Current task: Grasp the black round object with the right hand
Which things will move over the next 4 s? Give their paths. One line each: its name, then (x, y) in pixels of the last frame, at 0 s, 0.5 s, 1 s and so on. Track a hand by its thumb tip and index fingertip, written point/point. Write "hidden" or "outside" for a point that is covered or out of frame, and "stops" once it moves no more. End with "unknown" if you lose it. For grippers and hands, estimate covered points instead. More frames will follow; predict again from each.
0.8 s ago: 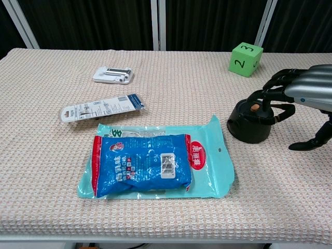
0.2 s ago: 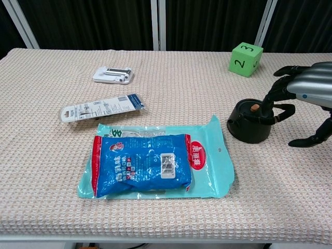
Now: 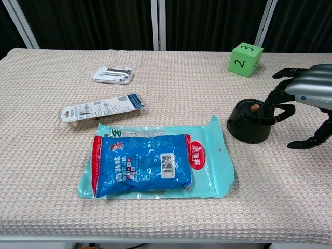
black round teapot: (251, 121) (251, 121) (251, 121) (252, 122) (253, 126) (257, 122) (264, 109) (265, 106) (264, 104)
right robot hand: (288, 146)/(267, 116) (287, 149)/(273, 126) (284, 154)/(278, 135) (281, 155)/(288, 137) (272, 144)/(295, 121) (254, 123)/(286, 94) (245, 96)/(288, 75) (247, 76)/(288, 68) (247, 69)/(287, 65)

